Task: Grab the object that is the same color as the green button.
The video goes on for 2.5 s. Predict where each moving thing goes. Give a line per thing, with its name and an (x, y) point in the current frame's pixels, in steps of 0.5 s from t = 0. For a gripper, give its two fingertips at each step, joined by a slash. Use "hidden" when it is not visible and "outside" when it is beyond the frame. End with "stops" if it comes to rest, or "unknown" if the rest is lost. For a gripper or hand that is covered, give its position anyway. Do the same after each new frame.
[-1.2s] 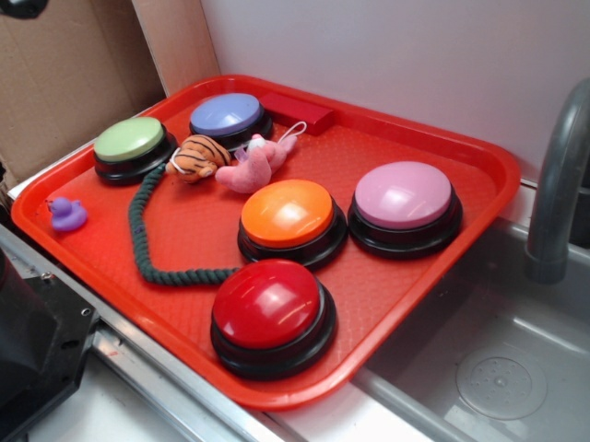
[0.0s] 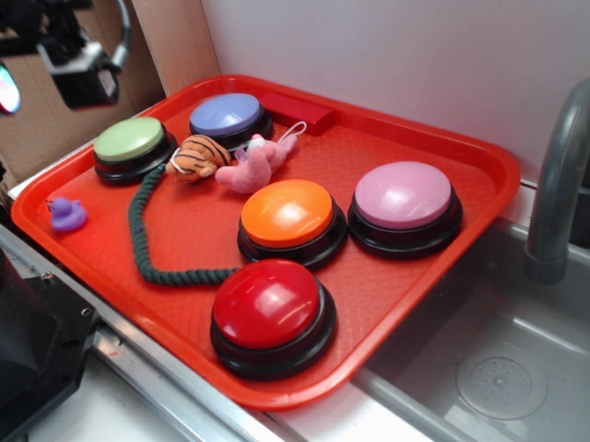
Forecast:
dark green rope: (142, 255) (142, 255) (142, 255) (142, 255) (137, 255) (128, 256)
robot's right gripper: (14, 113)/(93, 105) (57, 191)/(129, 174) (84, 234)/(150, 216) (100, 240)/(164, 223) (117, 241)/(160, 230) (126, 236)/(149, 231)

